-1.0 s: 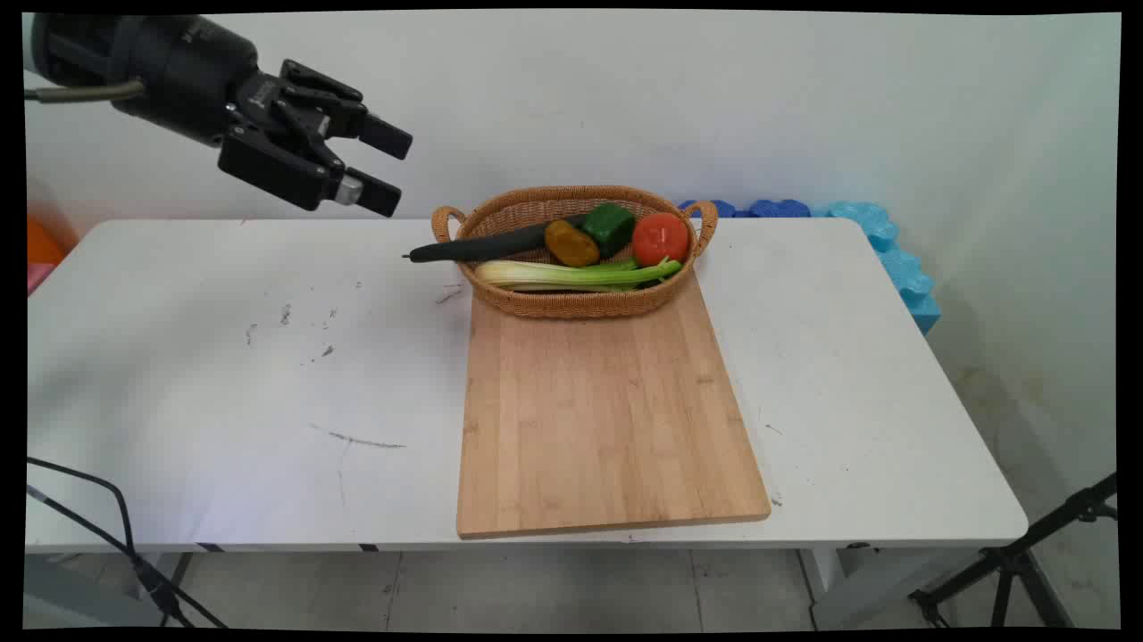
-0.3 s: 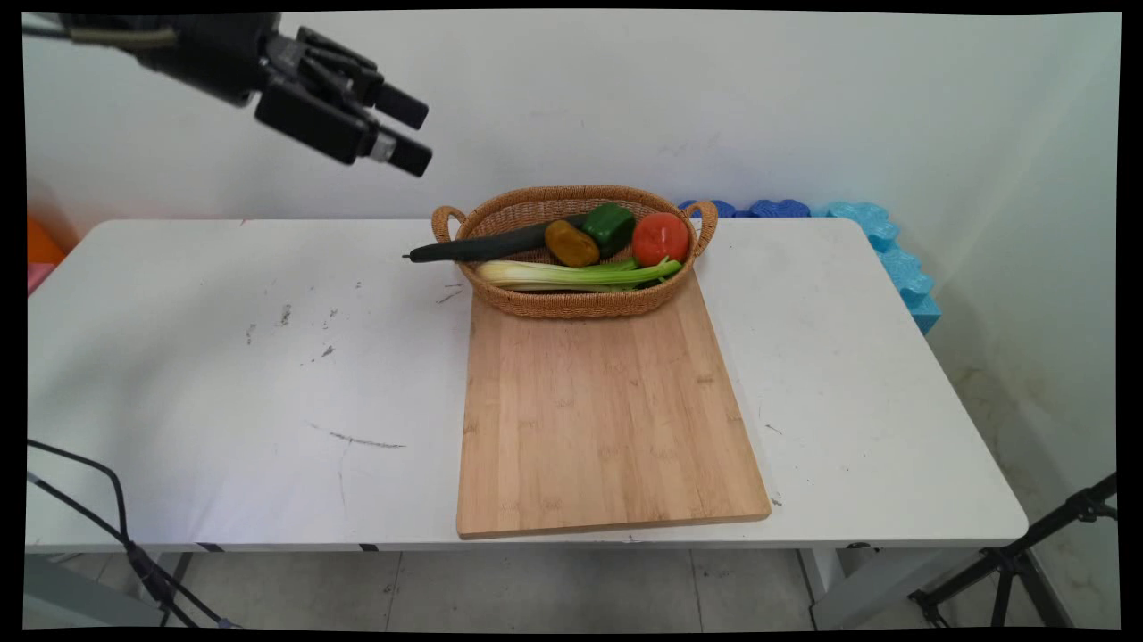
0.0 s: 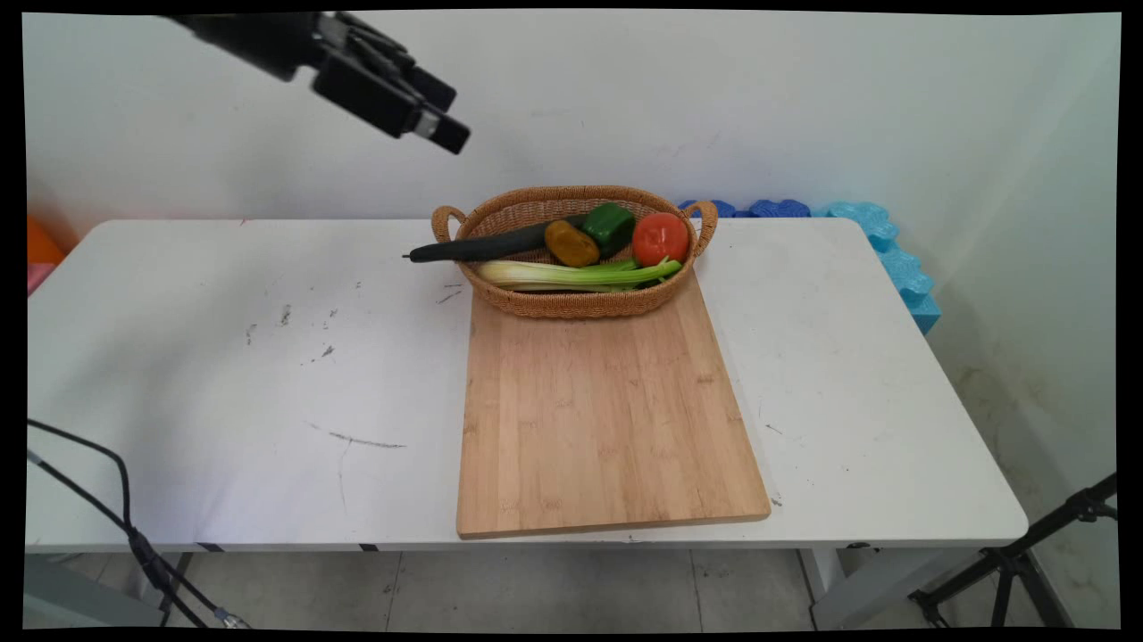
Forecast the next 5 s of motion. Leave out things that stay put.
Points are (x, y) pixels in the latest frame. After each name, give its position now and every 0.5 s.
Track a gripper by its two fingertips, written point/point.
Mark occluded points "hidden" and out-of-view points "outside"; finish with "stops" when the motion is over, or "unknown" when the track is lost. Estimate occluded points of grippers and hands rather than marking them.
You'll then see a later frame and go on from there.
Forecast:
long dark green cucumber: (521, 239) (521, 239) (521, 239) (521, 239) (521, 239) (522, 239) (527, 233) (542, 203) (557, 174) (572, 215) (587, 282)
black two-finger gripper: (464, 143)/(452, 100) (514, 149)/(512, 132) (534, 174)/(536, 162) (540, 207)/(541, 191) (538, 230)/(538, 214) (527, 243)/(527, 225) (532, 240)/(530, 224) (555, 210)/(551, 195) (578, 179)/(573, 165) (591, 224)/(589, 207) (601, 295)/(603, 276)

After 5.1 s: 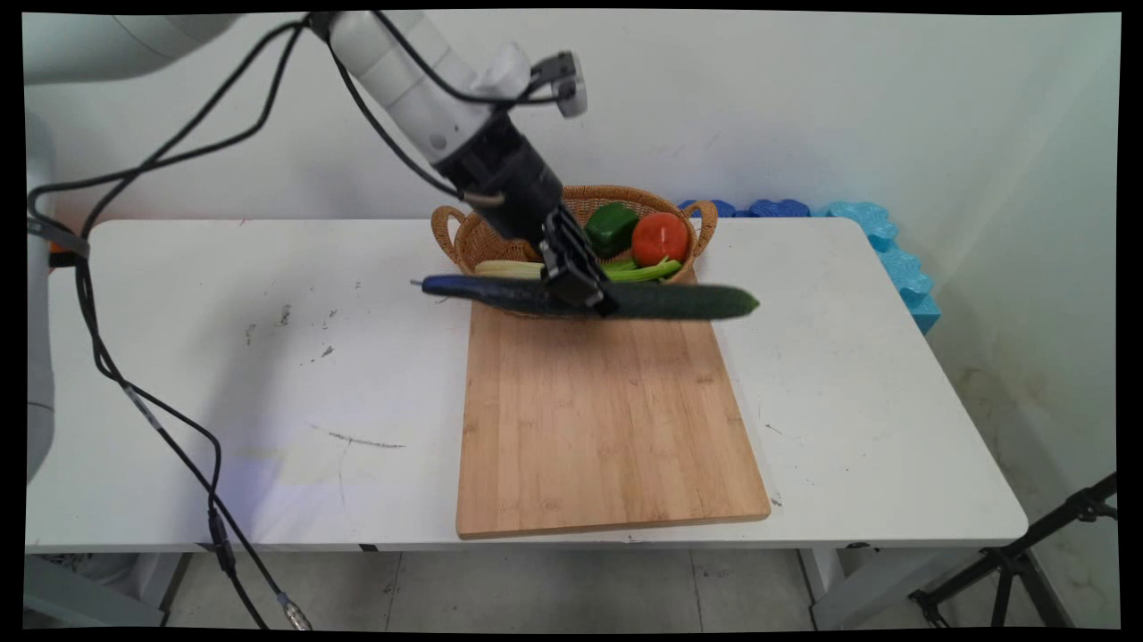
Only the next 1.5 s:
long dark green cucumber: (591, 300) (588, 366) (586, 400) (595, 423)
black two-finger gripper: (604, 314)/(607, 294) (598, 382)/(604, 362) (601, 415)/(607, 395) (607, 433)/(607, 406)

